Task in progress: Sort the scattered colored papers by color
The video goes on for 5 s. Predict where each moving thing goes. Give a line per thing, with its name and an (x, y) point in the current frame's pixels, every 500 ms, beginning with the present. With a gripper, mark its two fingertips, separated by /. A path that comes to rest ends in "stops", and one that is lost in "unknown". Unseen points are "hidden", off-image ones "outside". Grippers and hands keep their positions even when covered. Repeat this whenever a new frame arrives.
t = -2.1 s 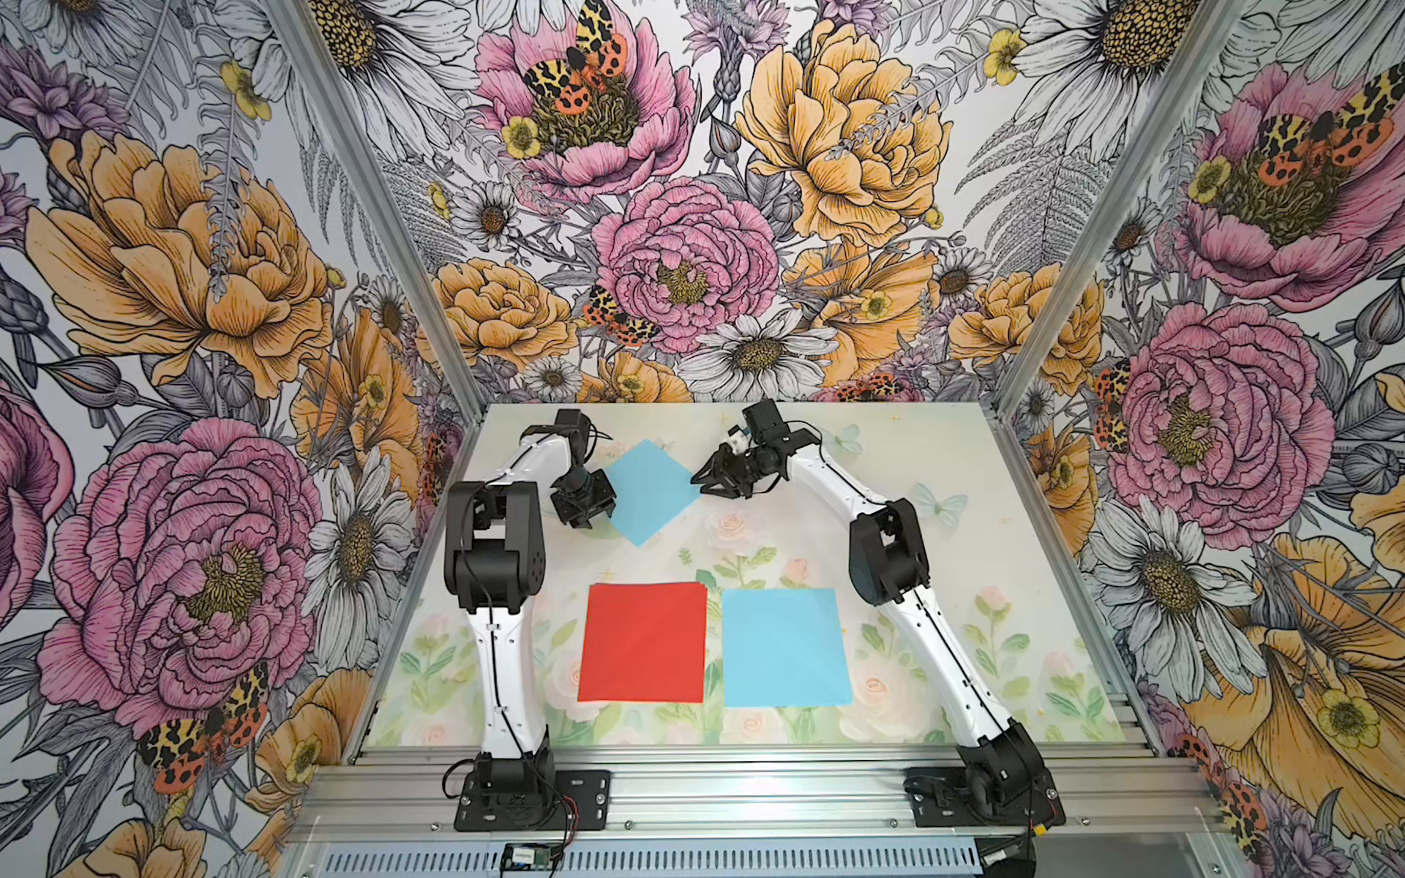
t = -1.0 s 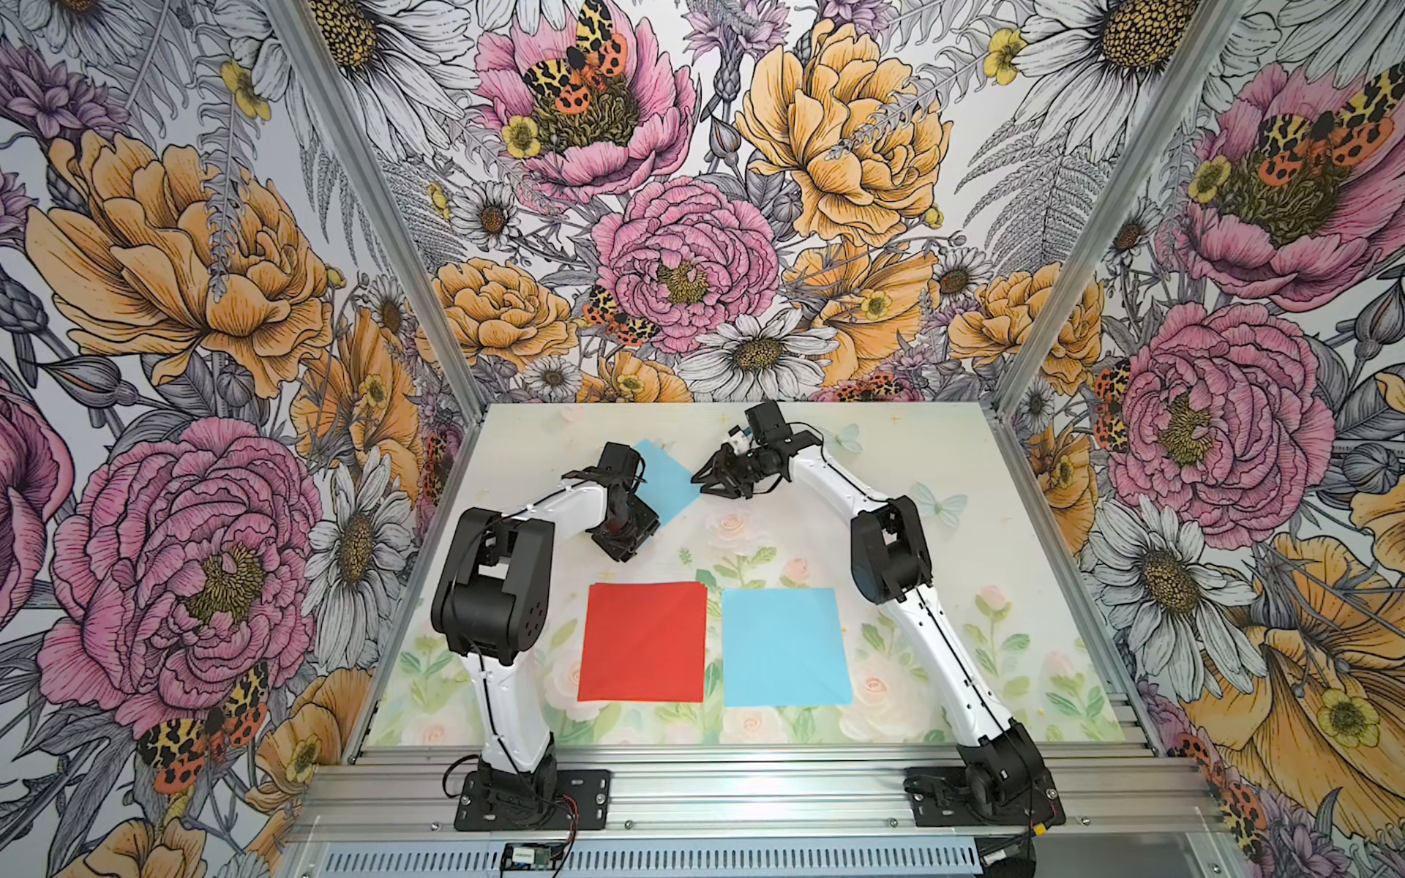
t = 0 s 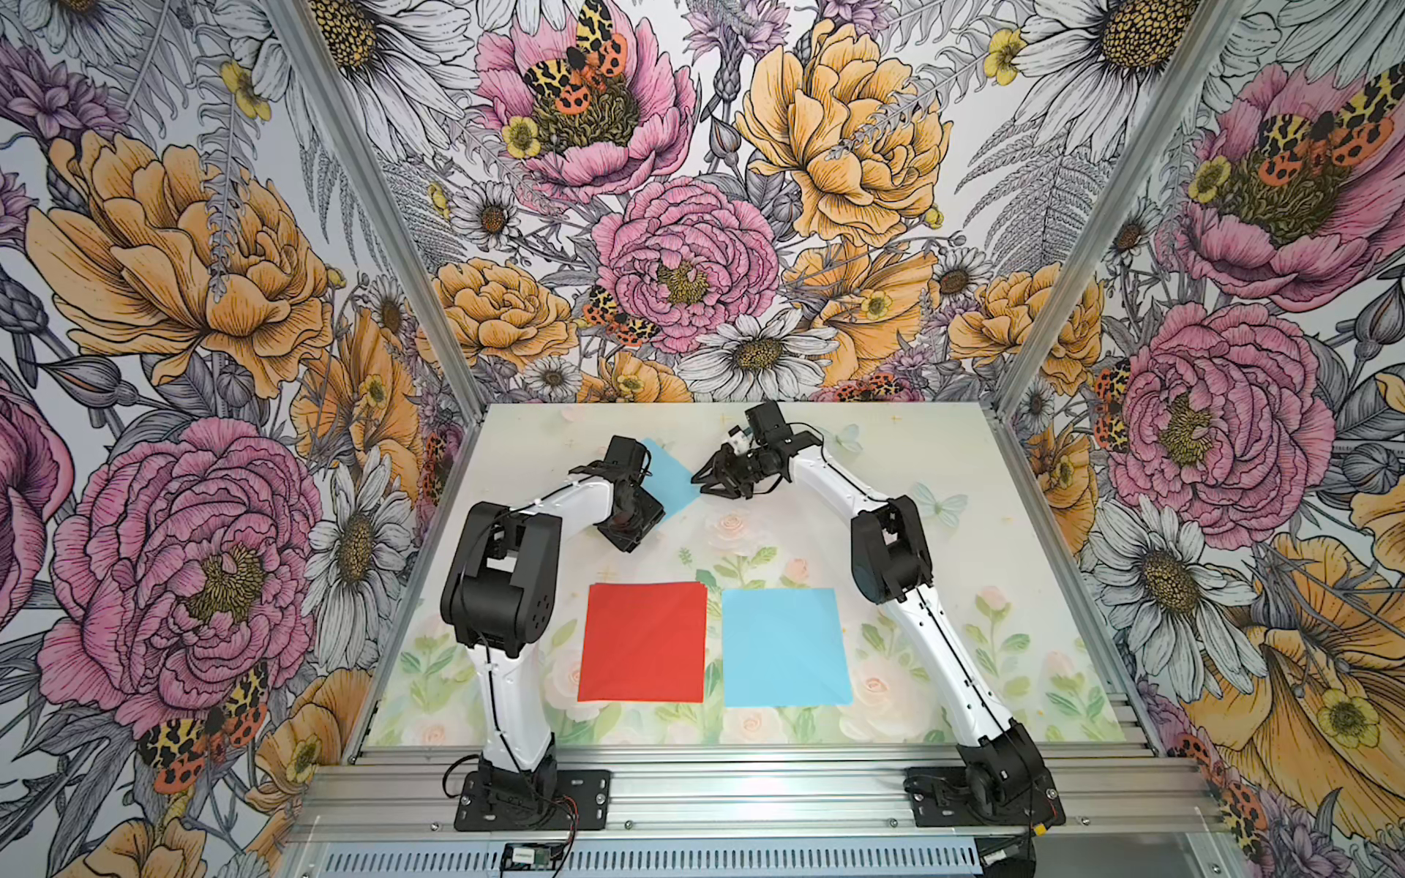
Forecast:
left gripper: (632, 549)/(661, 520) (634, 544)/(663, 514) (632, 551)/(645, 520) (645, 545)/(652, 518) (641, 547)/(649, 528) (626, 547)/(635, 531) (627, 537)/(638, 522) (645, 539)/(655, 512) (674, 549)/(683, 503) (652, 542)/(670, 498) (630, 535)/(657, 494)

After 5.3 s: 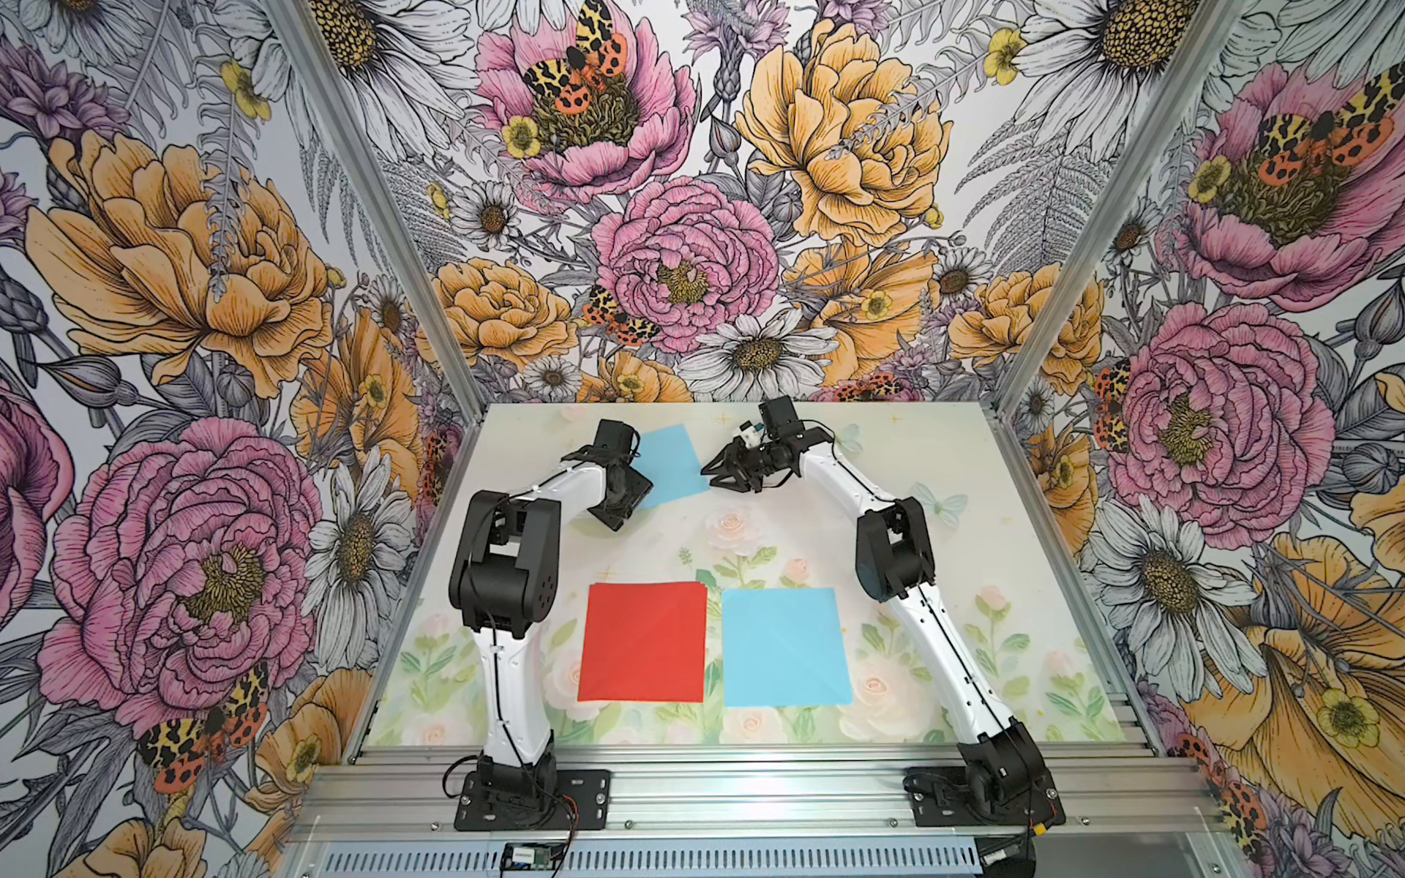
light blue paper square: (650, 468) (650, 468) (648, 468) (651, 465) (661, 459) (670, 453) stops
left gripper: (617, 531)/(650, 492) (608, 533)/(641, 492) (586, 533)/(618, 495) (584, 527)/(613, 492) (611, 512)/(634, 481) (638, 497)/(656, 470) (648, 500)/(665, 470) (653, 509)/(671, 474) (656, 511)/(678, 476) (643, 492)/(670, 458) (619, 476)/(651, 445)

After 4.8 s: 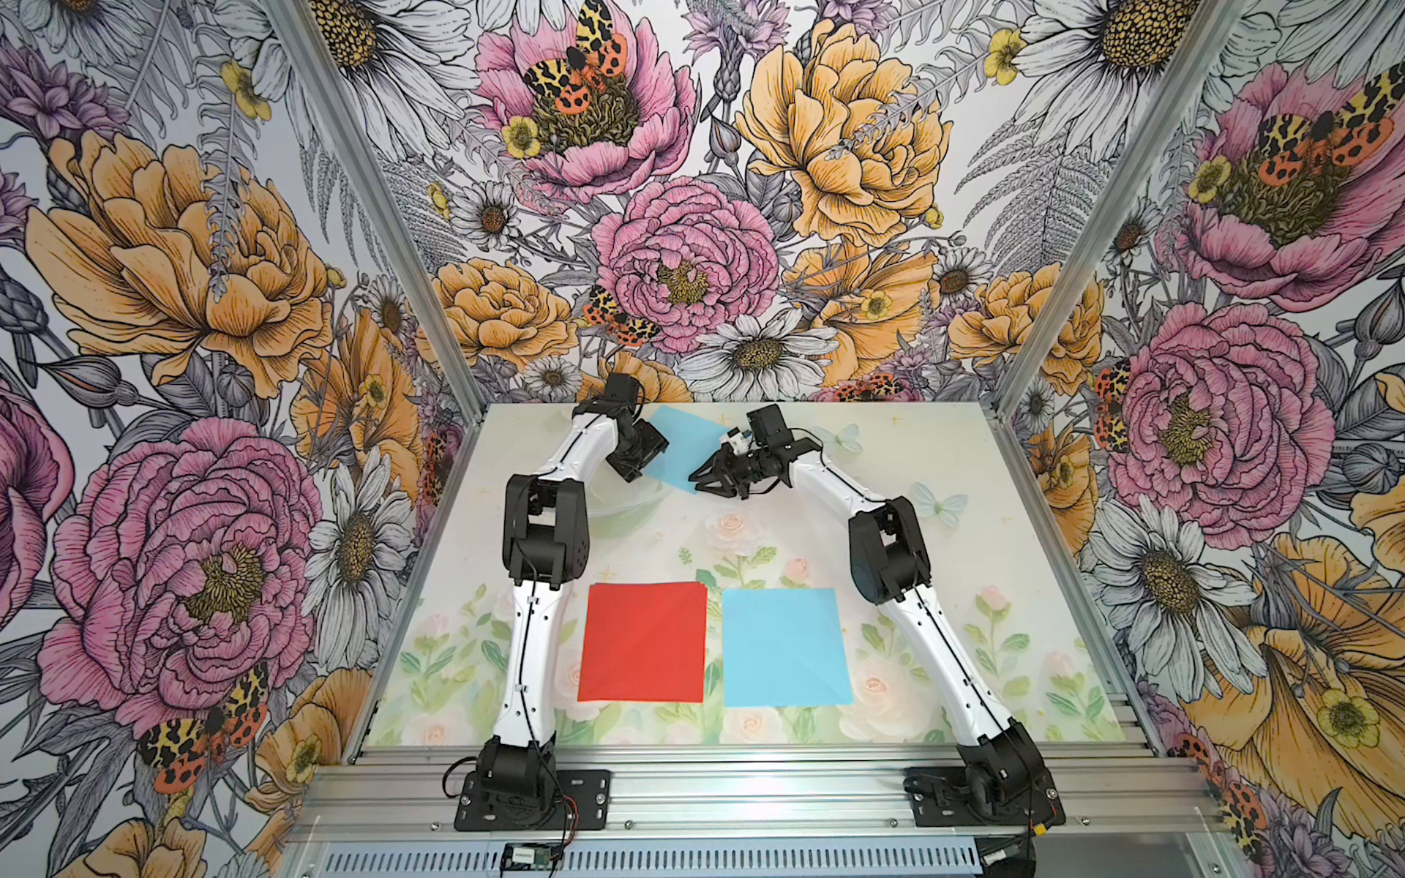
left gripper: (634, 481)/(665, 448) (599, 470)/(633, 441) (601, 466)/(638, 436) (619, 462)/(655, 438) (643, 459)/(672, 439) (650, 459)/(676, 439) (650, 459)/(676, 439) (656, 462)/(682, 442) (682, 480)/(705, 455) (689, 481)/(698, 456) (649, 462)/(651, 444)
right gripper: (689, 479)/(696, 487) (689, 479)/(696, 488) (691, 480)/(698, 489) (692, 481)/(698, 489) (692, 481)/(698, 489) (706, 476)/(714, 485) stops

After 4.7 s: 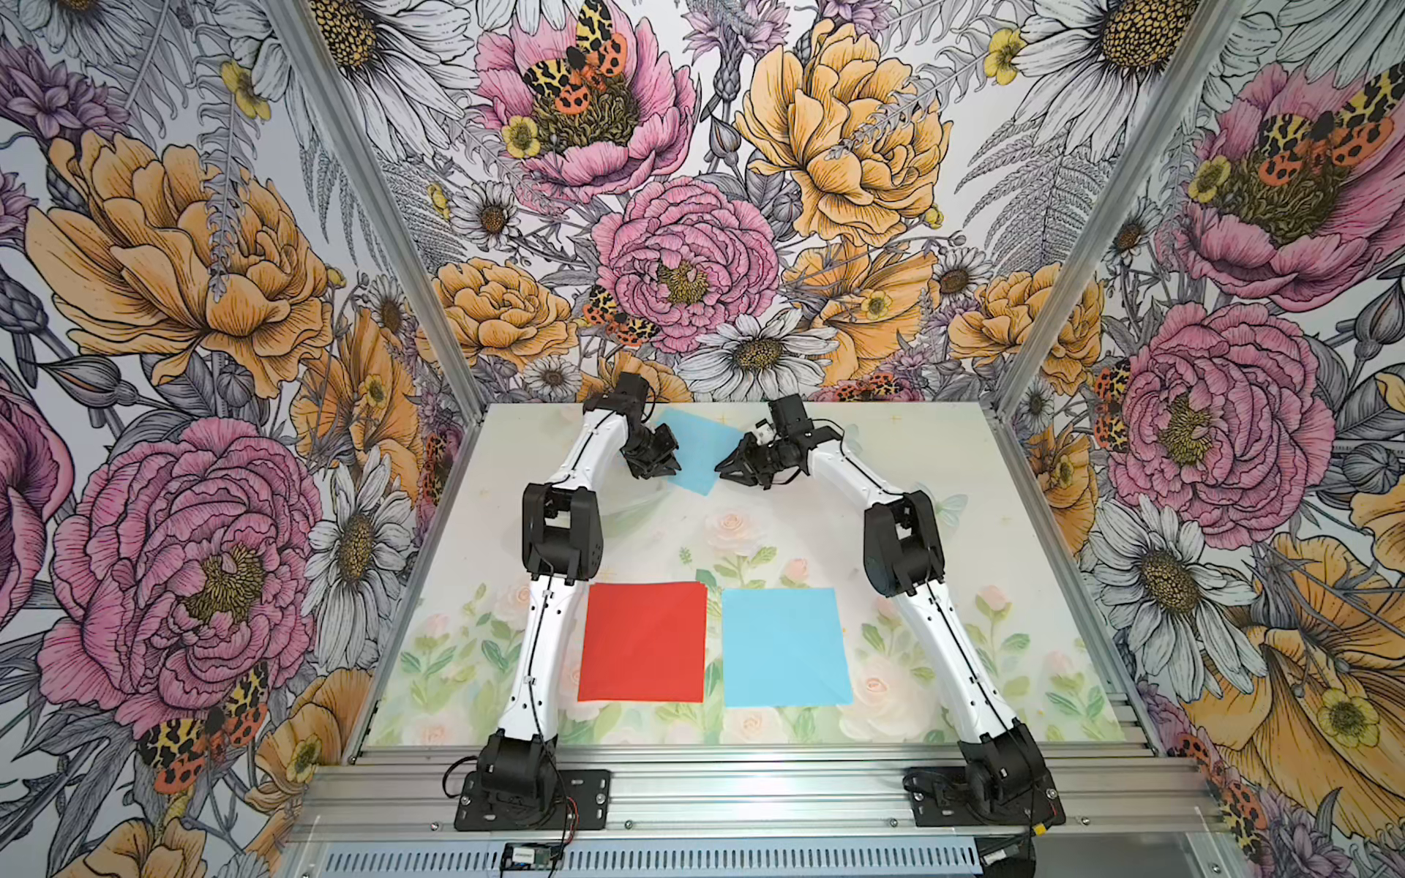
light blue paper square: (687, 450) (687, 450) (690, 450) (711, 449) (727, 448) (729, 448) stops
left gripper: (678, 470)/(678, 448) (623, 454)/(628, 441) (640, 459)/(645, 442) (670, 475)/(678, 462) (694, 487)/(705, 478) (692, 487)/(707, 476) (696, 481)/(711, 468) (703, 474)/(718, 461) (721, 484)/(734, 471) (727, 491)/(736, 484) (707, 490)/(720, 481)
right gripper: (713, 468)/(720, 476) (711, 476)/(716, 481) (713, 450)/(717, 456) (735, 449)/(738, 455) (753, 448)/(758, 455) stops

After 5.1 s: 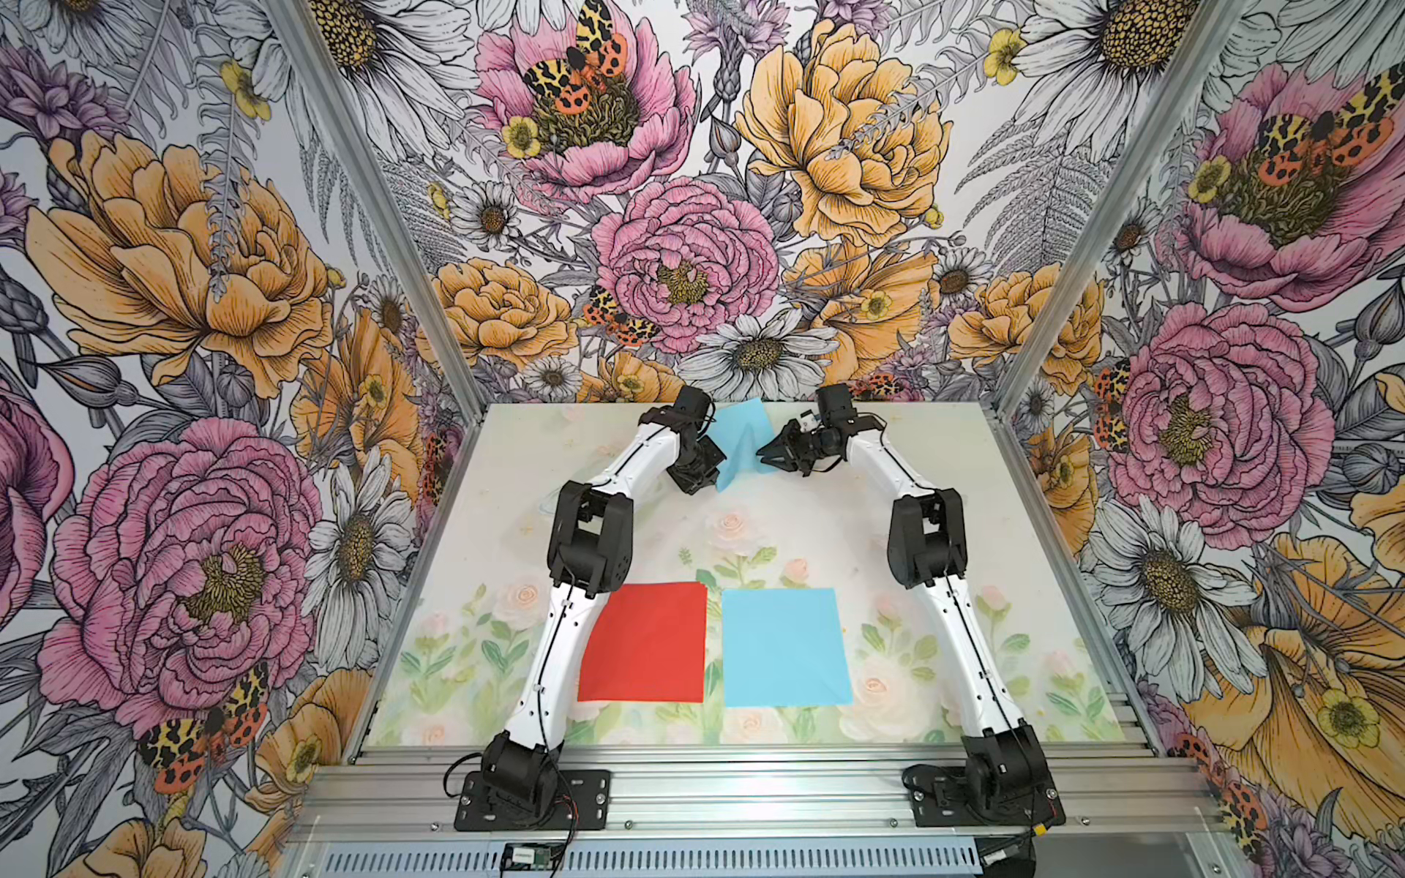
light blue paper square: (738, 441) (751, 431) (765, 433) (759, 439) (758, 439) (798, 441) (824, 518) (821, 588) (803, 634) (788, 633) (785, 639)
left gripper: (705, 489)/(718, 481) (714, 449)/(726, 435) (728, 449)/(736, 444) (723, 467)/(730, 463) (728, 447)/(734, 442) (772, 461)/(778, 456) (786, 566)/(793, 560) (775, 621)/(783, 616) (752, 654)/(761, 652) (739, 652)/(748, 650) (735, 665)/(744, 663)
right gripper: (755, 452)/(760, 459) (755, 452)/(762, 461) (759, 454)/(764, 463) (770, 448)/(769, 463) (783, 432)/(791, 446) (862, 431)/(875, 440) (917, 456)/(929, 464) (900, 493)/(912, 505) (881, 522)/(894, 534) (855, 550)/(866, 561) (844, 570)/(853, 578)

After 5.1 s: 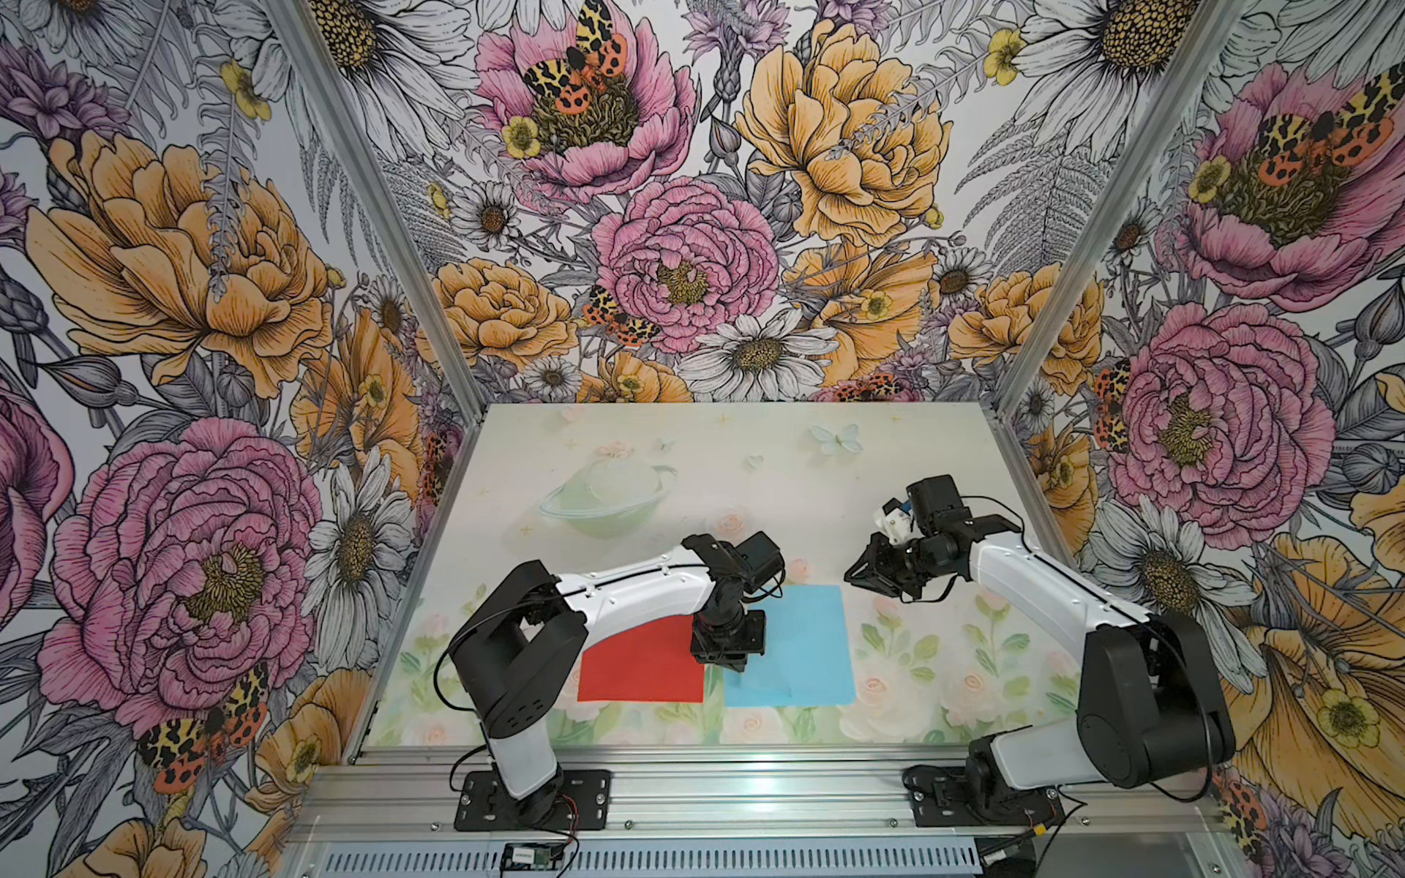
left gripper: (735, 669)/(744, 667) (729, 676)/(738, 674) (729, 679)/(738, 676) (730, 684)/(738, 680) (732, 683)/(741, 678) (728, 678)/(740, 674) (615, 615)/(649, 609) (503, 552)/(557, 544) (543, 533)/(601, 532) (557, 533)/(606, 544) (558, 525)/(606, 533)
right gripper: (843, 575)/(852, 582) (839, 581)/(847, 587) (834, 590)/(841, 596) (826, 599)/(833, 604) (817, 601)/(826, 605) (818, 602)/(829, 607) (837, 541)/(853, 554) (856, 481)/(877, 501) (897, 527)/(946, 529) (910, 546)/(959, 537) (905, 533)/(953, 527)

